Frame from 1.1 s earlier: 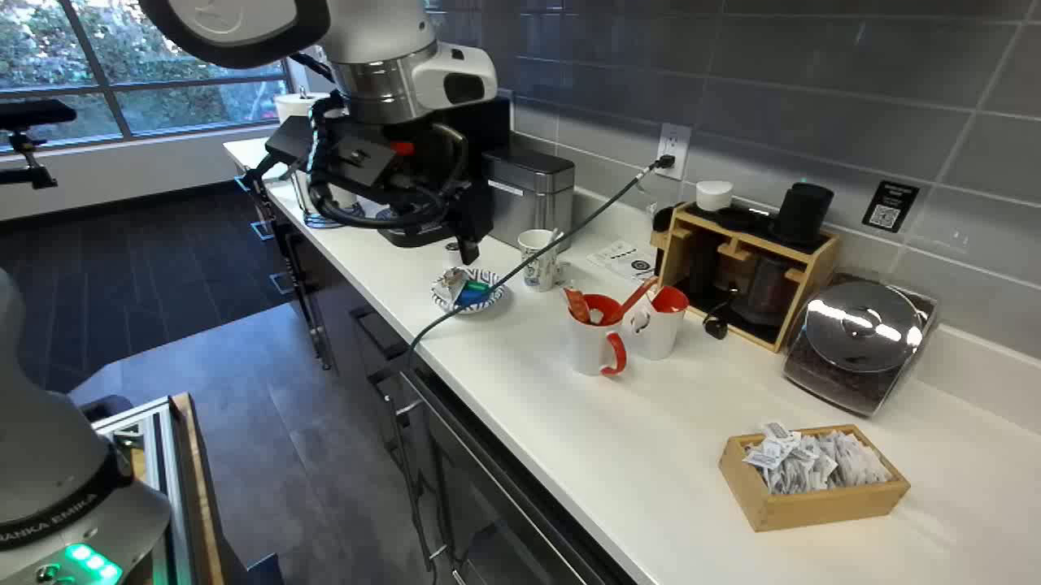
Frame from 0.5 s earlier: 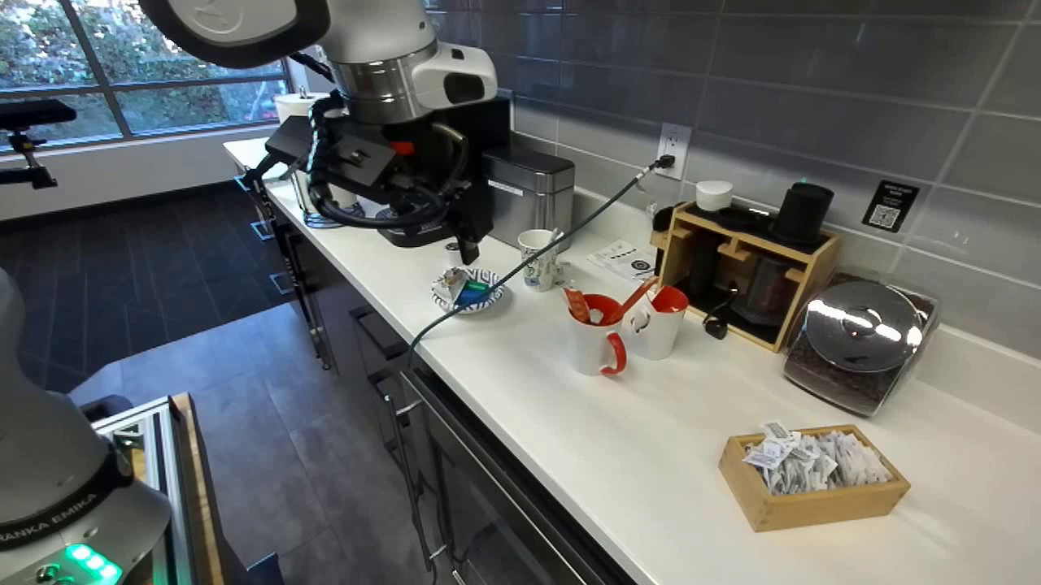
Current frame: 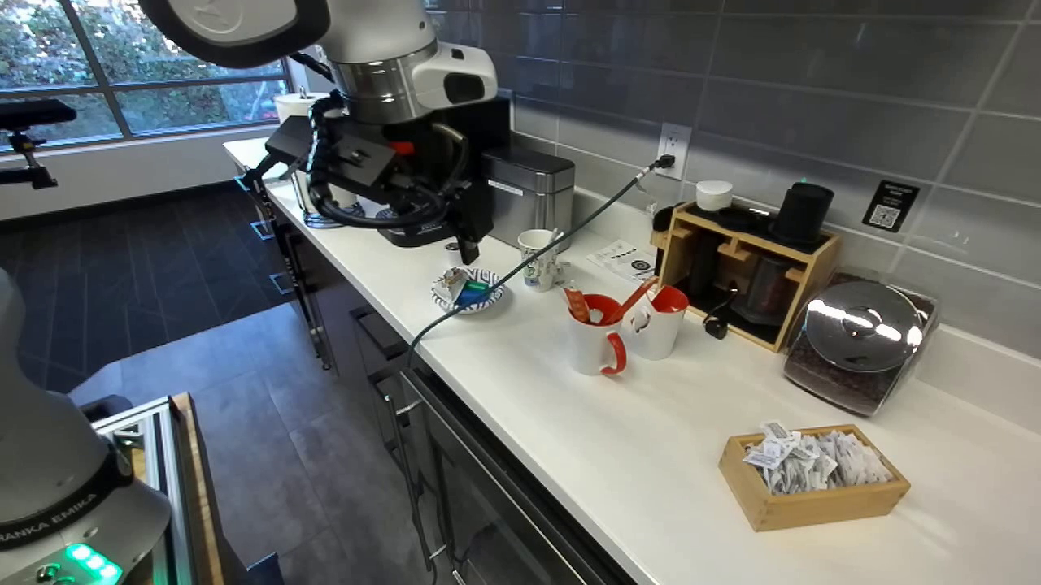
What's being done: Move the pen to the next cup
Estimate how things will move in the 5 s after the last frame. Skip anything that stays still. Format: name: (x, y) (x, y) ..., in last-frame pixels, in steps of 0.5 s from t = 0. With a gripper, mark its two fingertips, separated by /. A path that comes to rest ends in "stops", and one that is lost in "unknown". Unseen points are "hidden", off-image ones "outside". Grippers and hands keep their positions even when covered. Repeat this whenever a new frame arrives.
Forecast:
gripper: (471, 260)/(417, 238) (481, 196)/(427, 188) (511, 124)/(460, 132) (518, 117)/(470, 130) (505, 141)/(460, 144) (495, 194)/(461, 185) (502, 209)/(472, 199) (516, 221)/(494, 202) (554, 235)/(534, 214) (549, 218)/(535, 204) (567, 229)/(552, 218)

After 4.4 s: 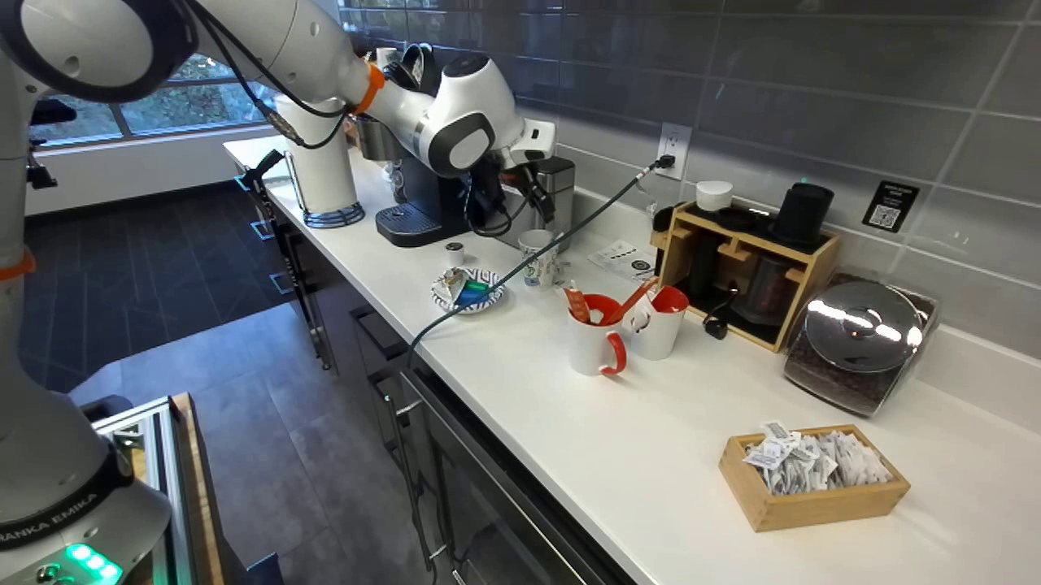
black and grey pen: (547, 253) (547, 253) (547, 253) (547, 253) (547, 253) (547, 243) (548, 228) (560, 238) (573, 252) (586, 264) (592, 255)
gripper: (549, 220)/(535, 206) (566, 227)/(551, 216) (566, 227)/(551, 217) (564, 234)/(551, 225) (566, 237)/(558, 230) (565, 233)/(562, 231) (567, 211)/(565, 209) (562, 184)/(560, 181) (597, 219)/(597, 214) (612, 249)/(614, 242) (616, 231)/(617, 225)

